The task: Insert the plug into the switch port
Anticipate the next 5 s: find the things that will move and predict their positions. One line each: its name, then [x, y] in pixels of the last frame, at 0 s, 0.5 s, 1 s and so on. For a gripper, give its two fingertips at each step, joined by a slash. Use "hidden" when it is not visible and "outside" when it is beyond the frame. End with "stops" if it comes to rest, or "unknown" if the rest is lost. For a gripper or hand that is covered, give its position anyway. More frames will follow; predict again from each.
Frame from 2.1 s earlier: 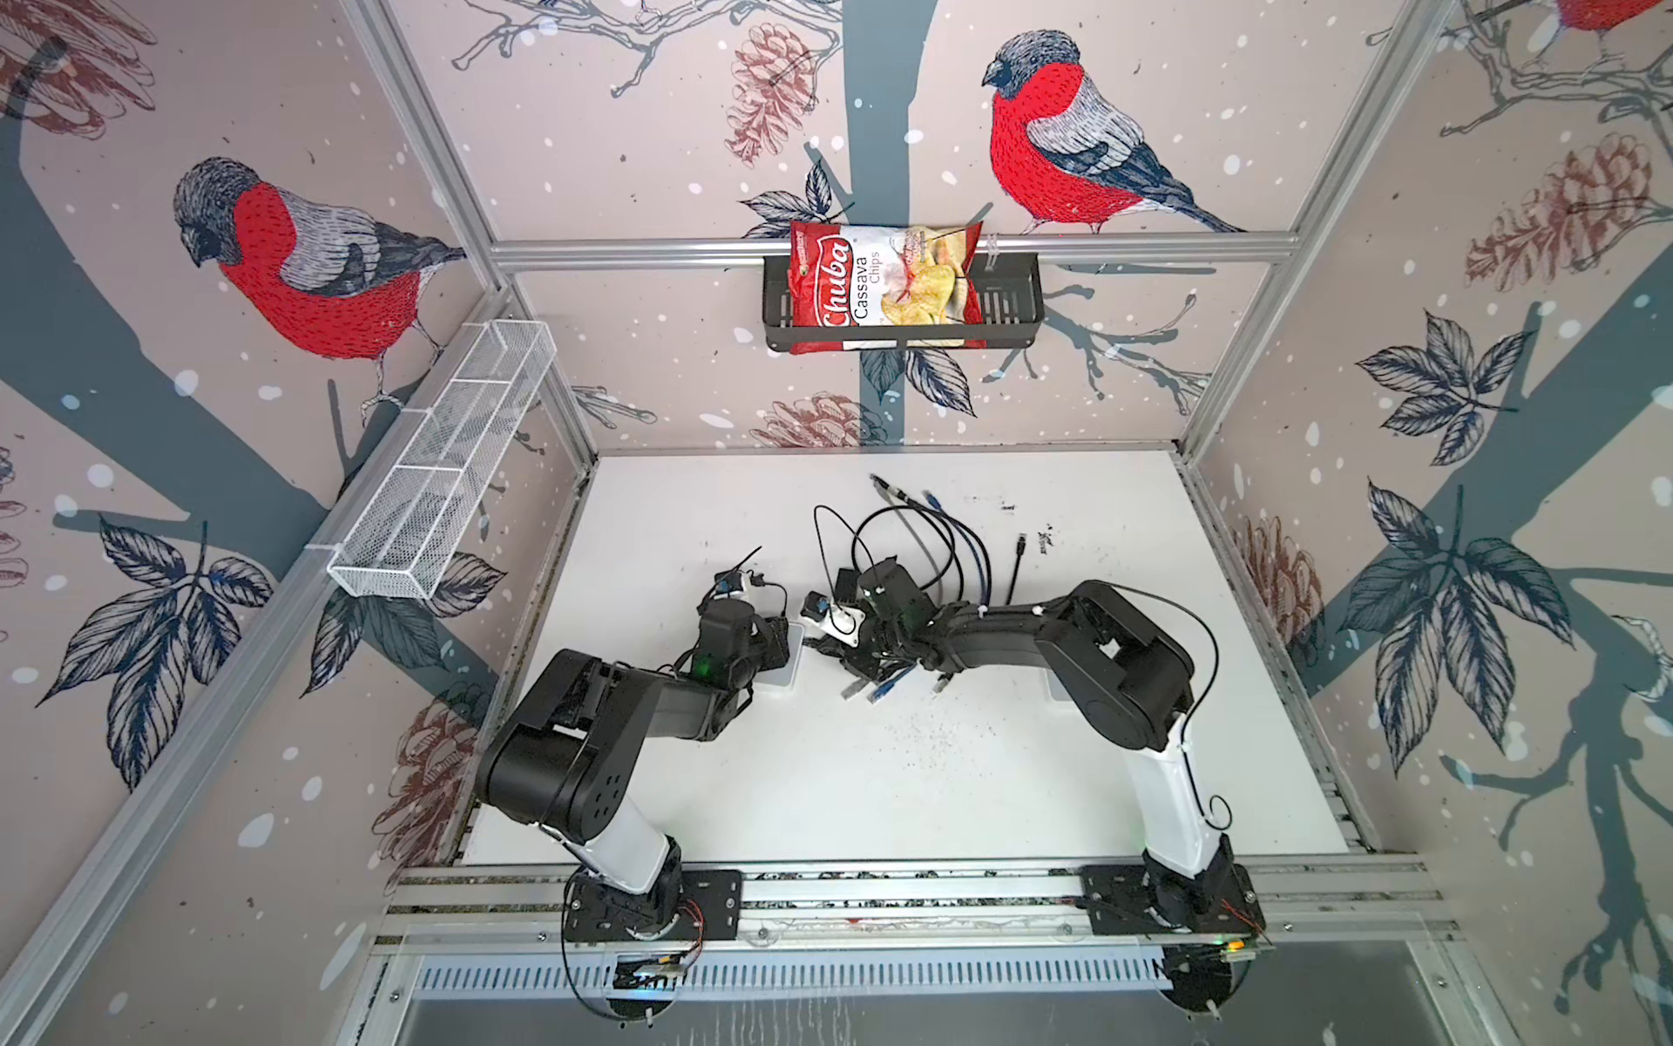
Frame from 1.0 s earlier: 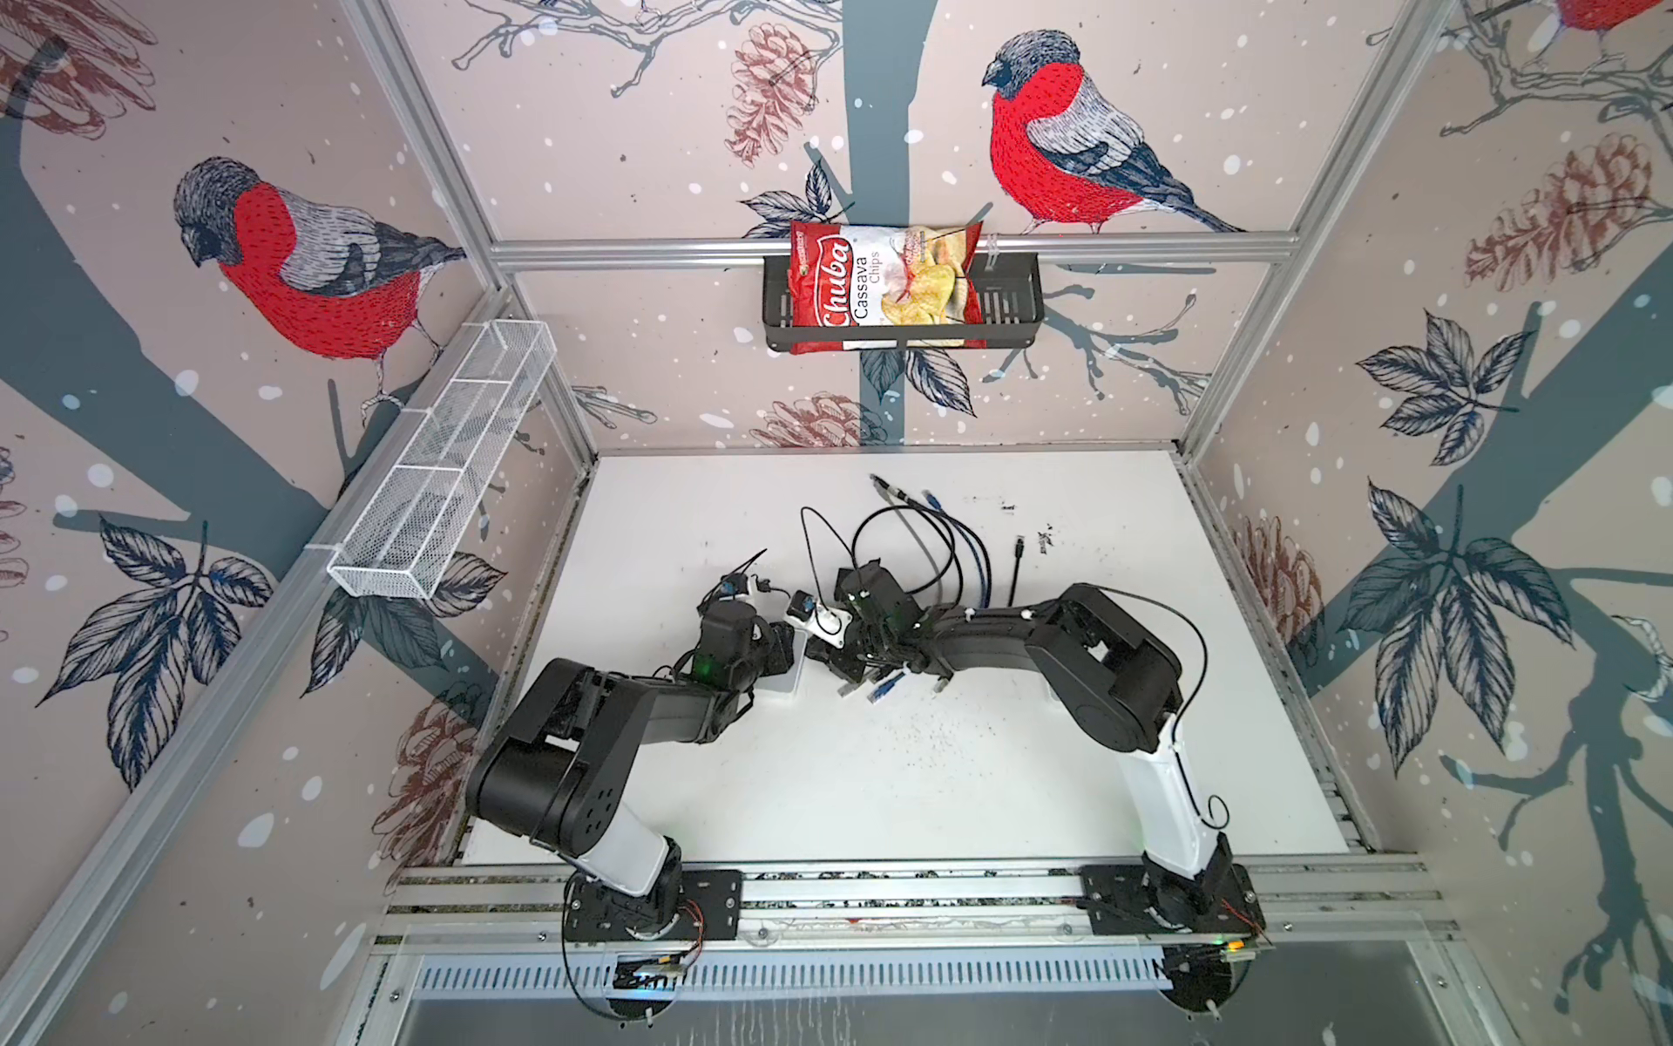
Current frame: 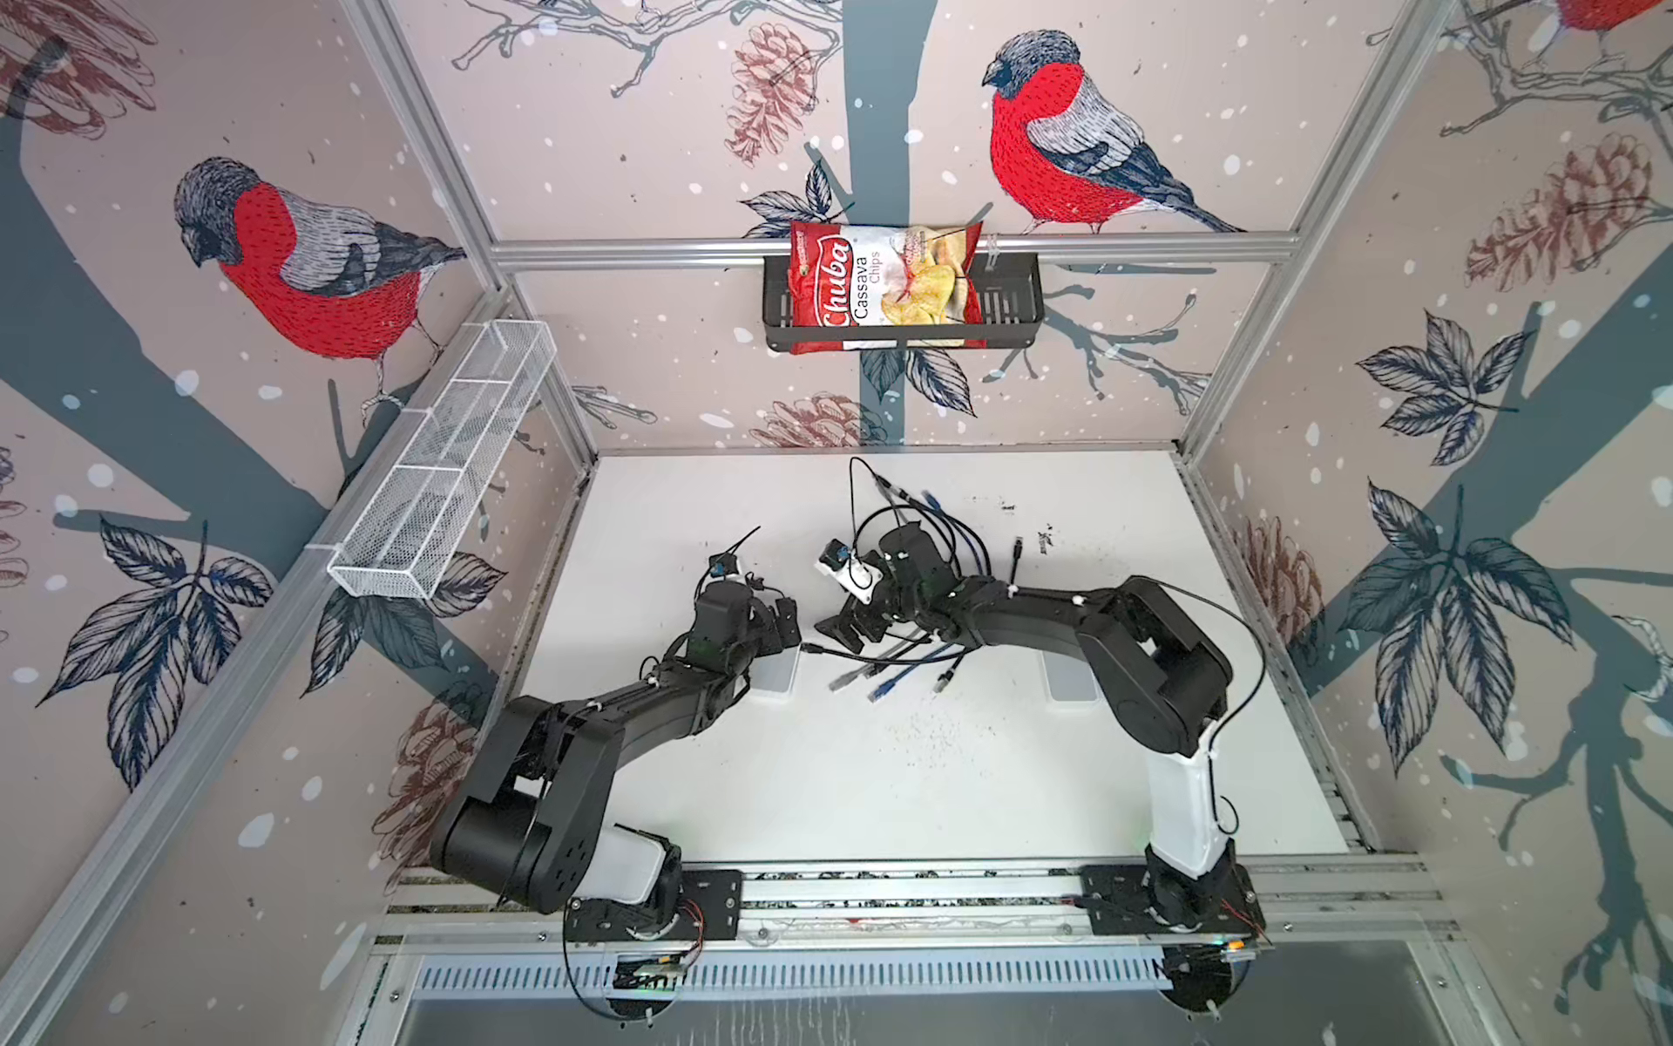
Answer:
black ethernet cable: [923, 586] [923, 586] [923, 586] [923, 586] [923, 586] [929, 575] [936, 565] [943, 556] [954, 549] [964, 542] [971, 547]
robot's left gripper: [737, 615]/[792, 604] [714, 597]/[773, 582] [735, 608]/[792, 606] [744, 617]/[801, 620] [744, 618]/[801, 621] [743, 617]/[801, 620] [743, 618]/[801, 621] [738, 620]/[797, 623] [748, 619]/[806, 632] [832, 627]/[879, 663] [888, 629]/[926, 673]
robot's right gripper: [818, 626]/[844, 578] [859, 558]/[908, 524] [965, 520]/[1014, 525] [990, 532]/[1009, 534] [987, 549]/[997, 550] [985, 548]/[990, 549] [999, 543]/[1000, 543] [1031, 500]/[1032, 500] [1050, 488]/[1051, 488] [1065, 495]/[1066, 495] [1070, 515]/[1071, 516]

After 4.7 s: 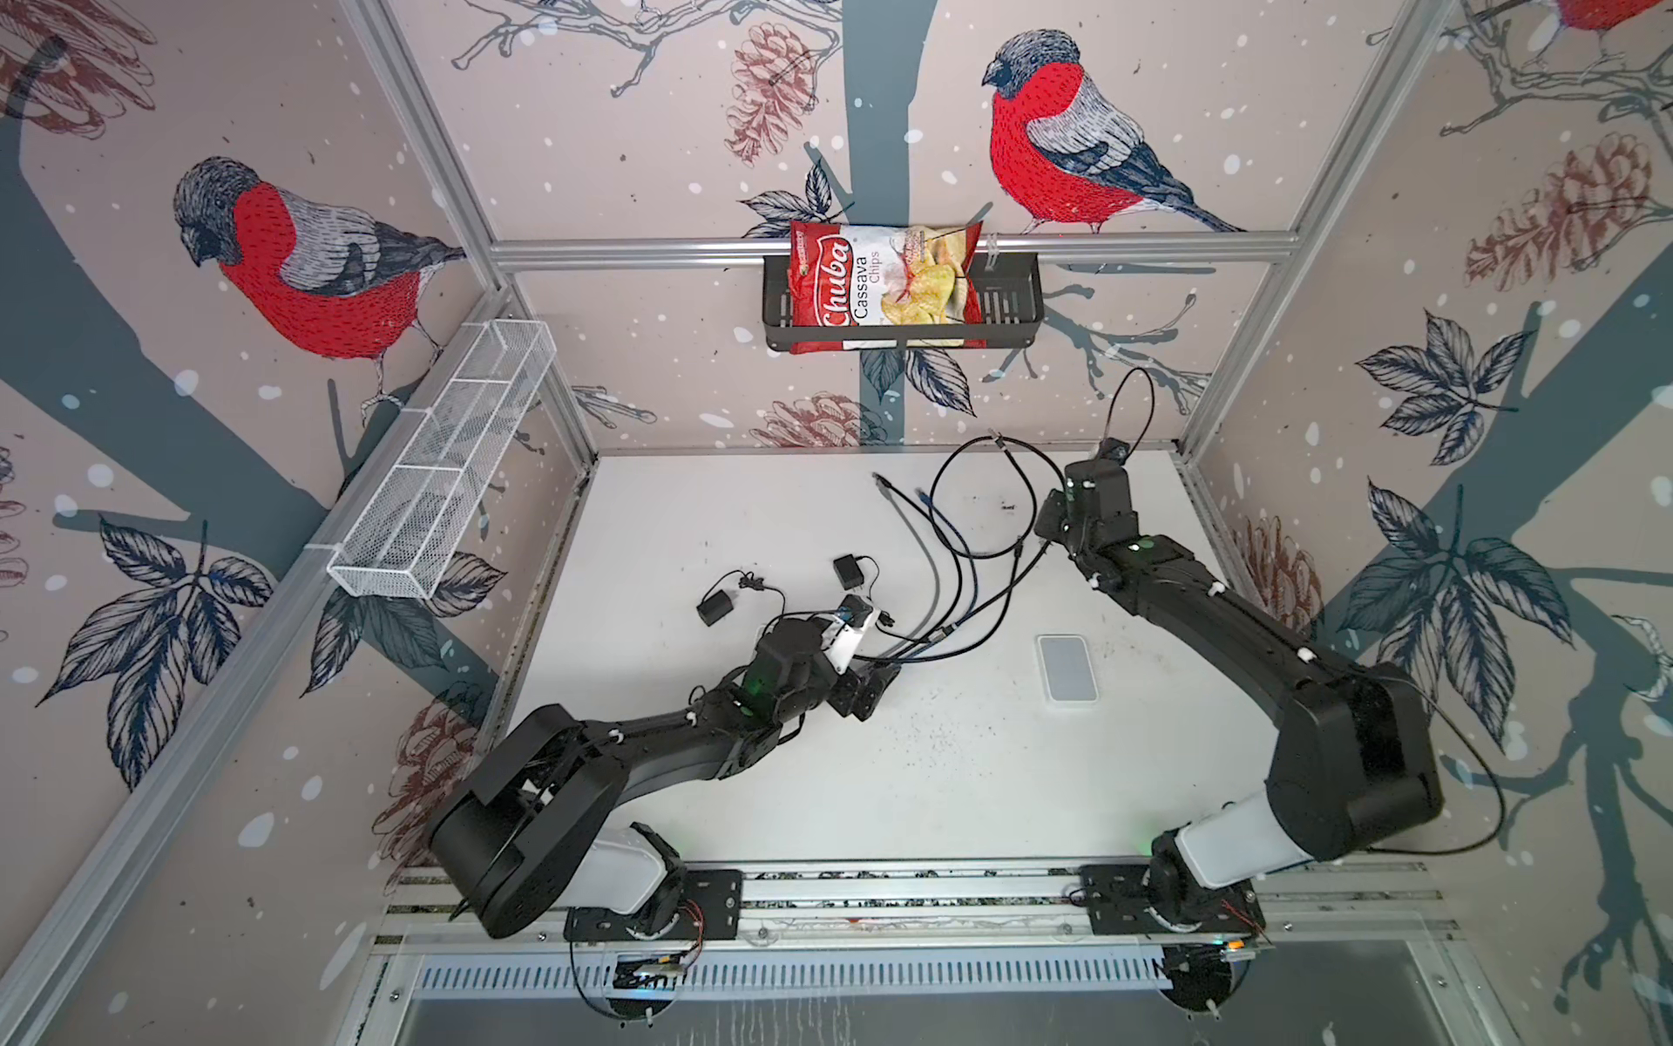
black ethernet cable: [970, 544] [972, 549] [970, 551] [966, 561] [954, 585] [940, 586] [936, 599] [936, 600] [938, 603] stops
robot's left gripper: [854, 630]/[898, 669] [912, 634]/[944, 678] [921, 645]/[934, 664] [916, 649]/[918, 653] [895, 639]/[899, 643] [893, 650]/[897, 655] [892, 663]/[895, 668] [890, 660]/[893, 666] [883, 657]/[886, 663] [847, 621]/[894, 671] [856, 596]/[895, 639]
robot's right gripper: [1067, 504]/[1068, 504] [1069, 521]/[1069, 521] [1063, 524]/[1064, 524] [1060, 538]/[1061, 539] [1044, 557]/[1065, 562] [957, 587]/[974, 574] [942, 639]/[946, 615] [934, 669]/[933, 651] [925, 660]/[925, 656] [932, 656]/[932, 654] [949, 637]/[950, 635]

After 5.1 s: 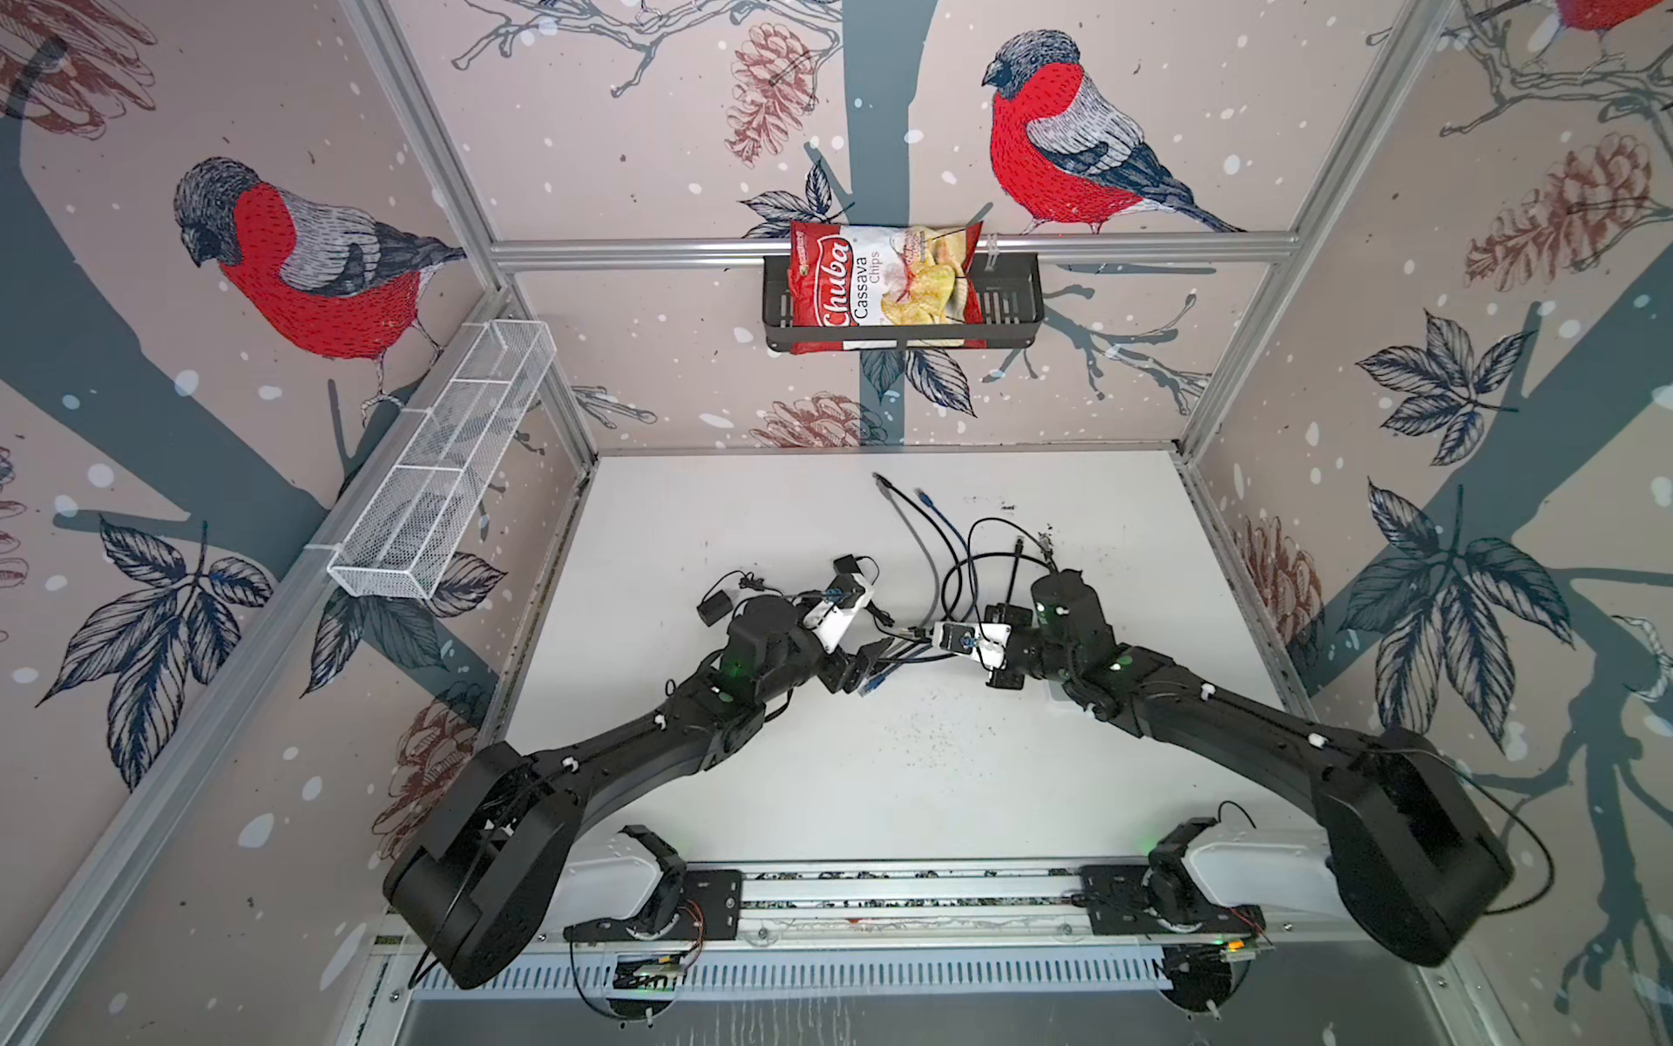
robot's left gripper: [857, 601]/[891, 639] [897, 627]/[913, 652] [897, 641]/[907, 661] [895, 631]/[910, 659] [903, 637]/[909, 652] [907, 652]/[910, 660] [902, 663]/[905, 671] [903, 665]/[906, 673] [898, 669]/[900, 678] [894, 667]/[897, 675] [874, 650]/[887, 678]
robot's right gripper: [952, 636]/[952, 634] [952, 637]/[952, 634] [949, 637]/[949, 635] [945, 640]/[946, 638] [943, 641]/[944, 639] [936, 646]/[936, 635] [929, 665]/[928, 650] [914, 671]/[913, 654] stops

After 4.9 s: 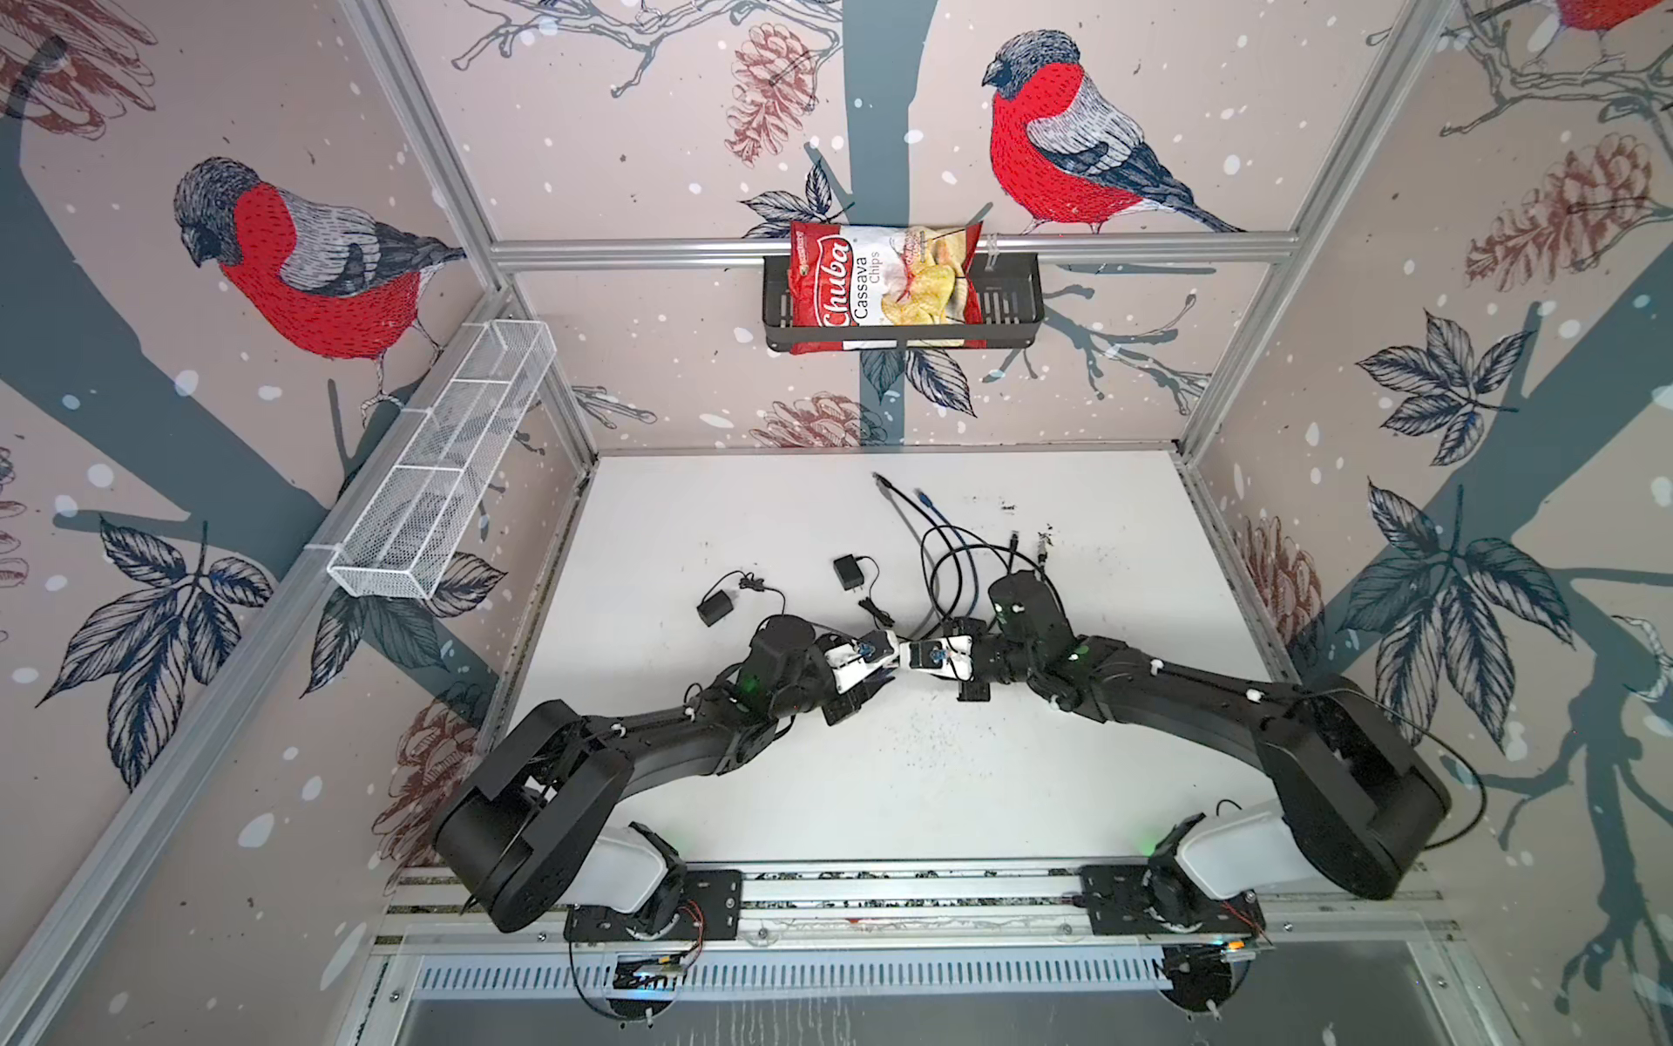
robot's left gripper: [880, 651]/[891, 678] [821, 620]/[850, 644] [749, 614]/[807, 622] [736, 638]/[786, 635] stops
robot's right gripper: [911, 663]/[911, 659] [901, 660]/[901, 657] [847, 669]/[848, 665] [830, 663]/[831, 659] [825, 669]/[826, 665] [823, 669]/[824, 666] [821, 672]/[822, 669] [816, 673]/[817, 670] [808, 673]/[809, 669] stops

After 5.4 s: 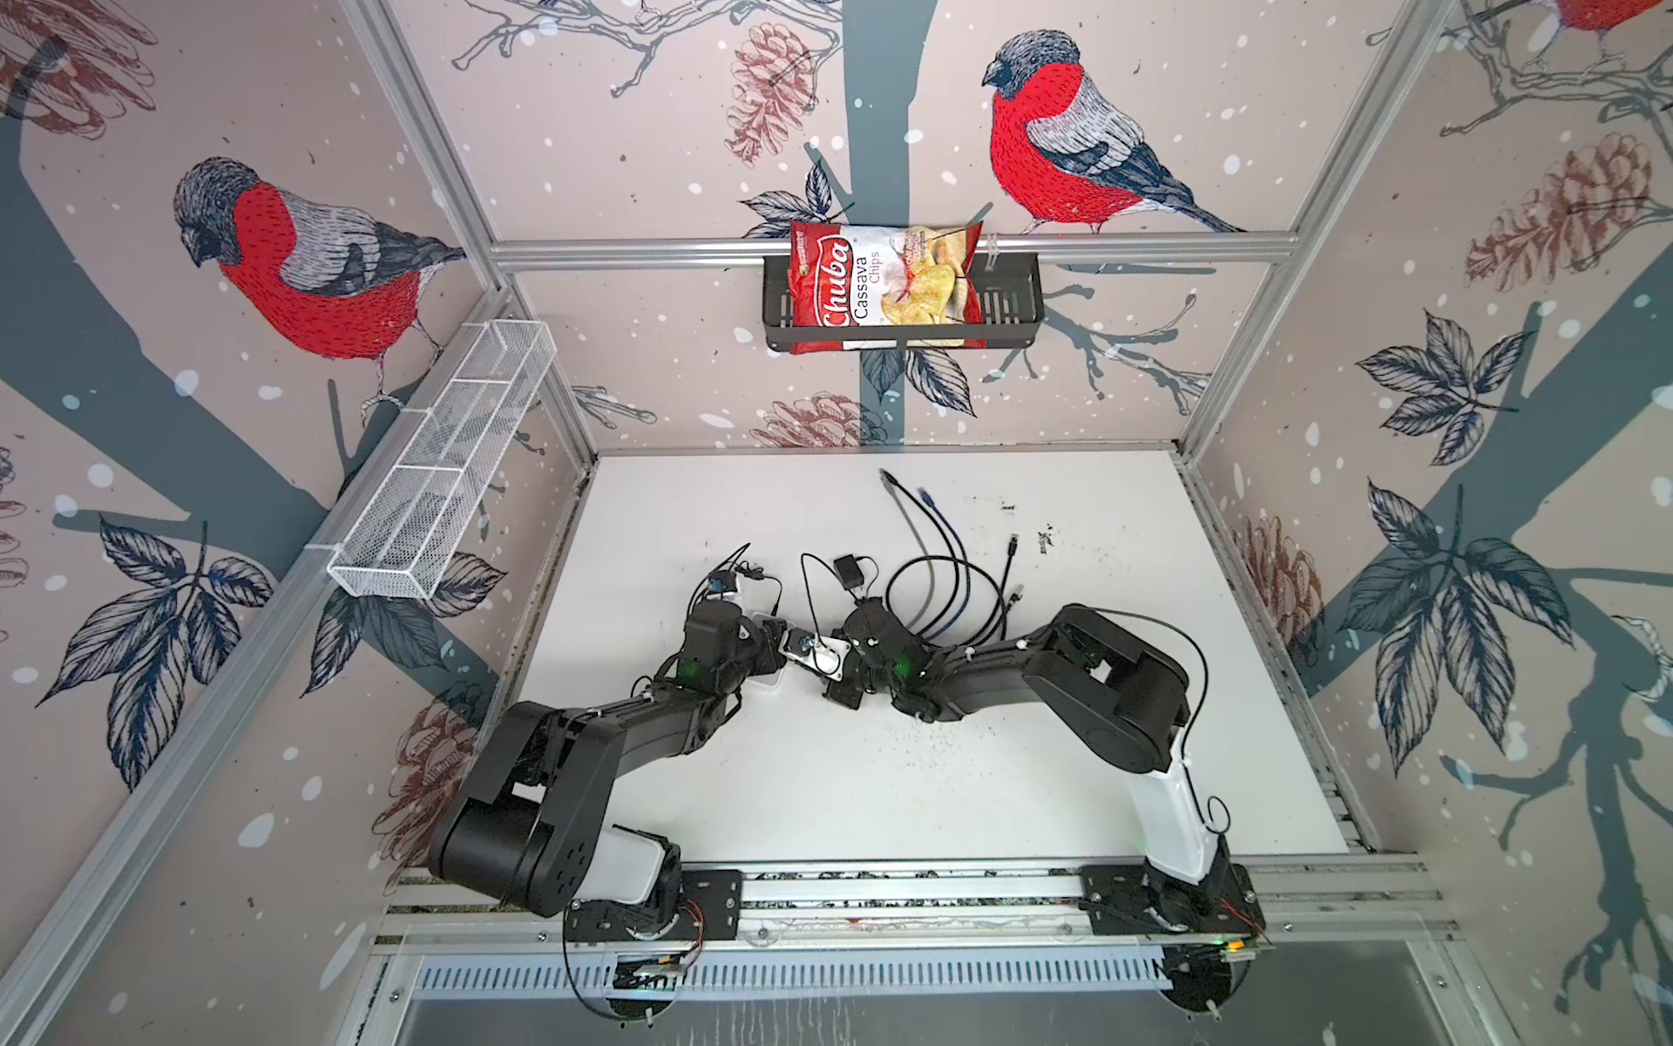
small white network switch: [758, 654] [758, 654] [758, 652] [758, 651] [758, 651] [758, 651] [758, 651] [763, 649] [770, 646] [776, 643] [795, 635]
black ethernet cable: [920, 604] [920, 604] [919, 604] [916, 605] [912, 607] [912, 607] [912, 607] [917, 601] [922, 595] [928, 588] [951, 588]
blue ethernet cable: [925, 594] [925, 594] [925, 594] [925, 594] [925, 594] [925, 594] [925, 594] [932, 588] [940, 580] [949, 573] [973, 557]
robot's left gripper: [748, 630]/[786, 625] [743, 636]/[787, 629] [732, 629]/[787, 619] [723, 611]/[780, 600] [730, 601]/[788, 599] [735, 613]/[791, 610] [720, 615]/[778, 610] stops
robot's right gripper: [803, 665]/[805, 661] [803, 664]/[804, 661] [799, 661]/[801, 656] [807, 627]/[812, 615] [899, 538]/[909, 531] [961, 557]/[972, 555] [963, 565]/[975, 565] [960, 545]/[971, 546] [960, 542]/[961, 542] [998, 500]/[999, 500] [1036, 479]/[1037, 479]

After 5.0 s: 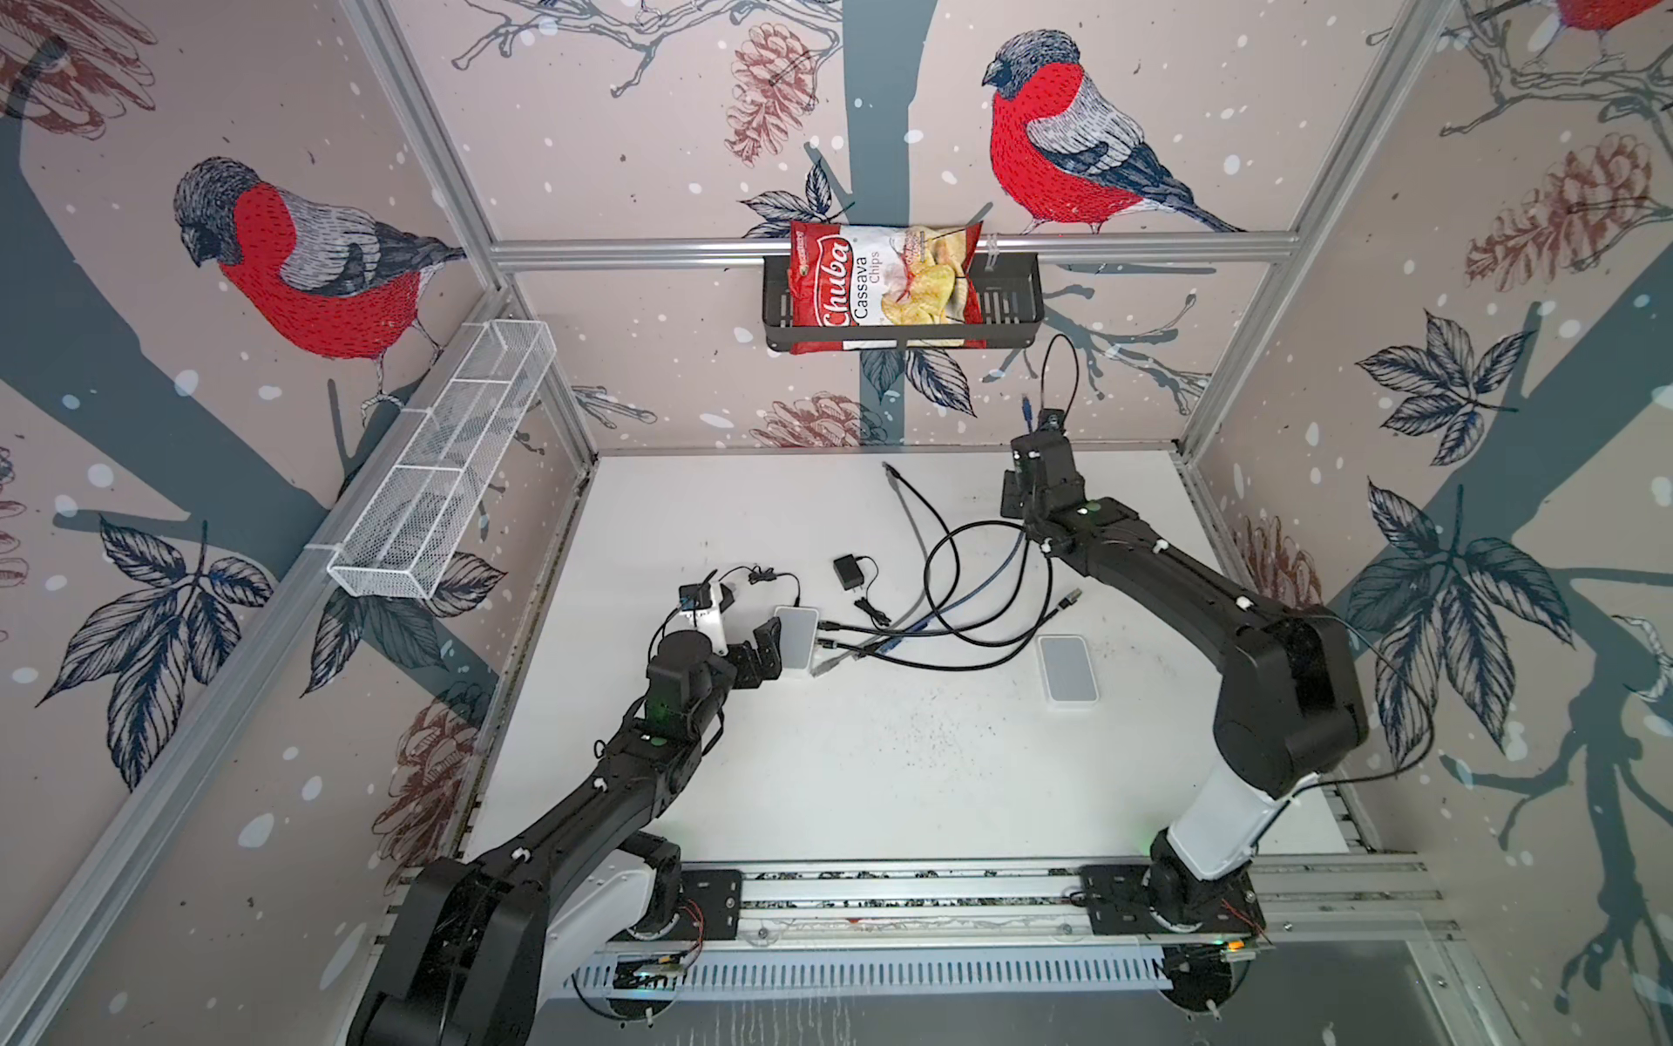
black ethernet cable: [951, 588] [951, 635] stops
blue ethernet cable: [973, 557] [983, 609] [983, 611] [983, 612] [983, 612] [983, 612] [979, 610] [980, 603] [986, 597] [1002, 597] [1014, 594]
robot's right gripper: [1036, 479]/[1037, 479] [1049, 555]/[1049, 555] [969, 575]/[977, 572] [962, 633]/[969, 624] [954, 641]/[957, 629] [949, 644]/[953, 631] [948, 652]/[951, 639] [958, 629]/[958, 627] [980, 611]/[981, 609] [992, 614]/[993, 612] [1011, 595]/[1012, 593]

